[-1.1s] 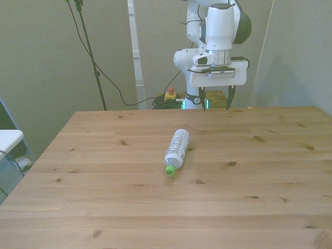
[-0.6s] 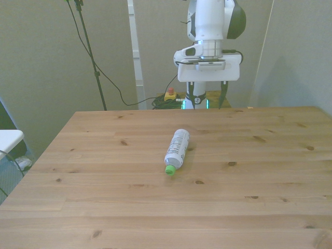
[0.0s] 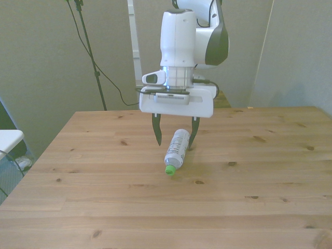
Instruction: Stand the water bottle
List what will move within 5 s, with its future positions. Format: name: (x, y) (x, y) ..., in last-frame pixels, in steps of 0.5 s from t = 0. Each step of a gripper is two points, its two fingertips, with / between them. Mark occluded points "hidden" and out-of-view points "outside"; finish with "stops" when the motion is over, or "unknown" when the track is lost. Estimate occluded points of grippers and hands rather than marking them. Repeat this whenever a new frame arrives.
white water bottle with green cap: (177, 150) (177, 150) (178, 150) (178, 150) (179, 149) (188, 140) (202, 142) (222, 162) (248, 178) (262, 190) (268, 200)
robot gripper: (160, 146)/(189, 149) (162, 155)/(186, 158) (163, 164)/(184, 167) (165, 173)/(181, 176) (167, 171)/(179, 173) (178, 146)/(192, 149) (195, 136)/(211, 140) (219, 149)/(238, 155) (249, 159)/(271, 165) (264, 171)/(286, 176) (270, 181)/(292, 186)

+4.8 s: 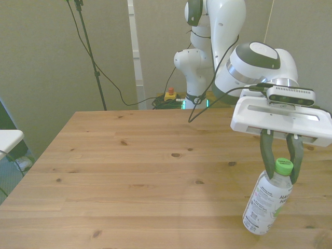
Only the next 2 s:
white water bottle with green cap: (268, 199) (267, 202) (264, 204) (261, 204) (258, 204)
robot gripper: (270, 179)/(293, 184) (268, 184)/(291, 189) (263, 185)/(289, 190) (255, 183)/(288, 190) (246, 182)/(287, 190)

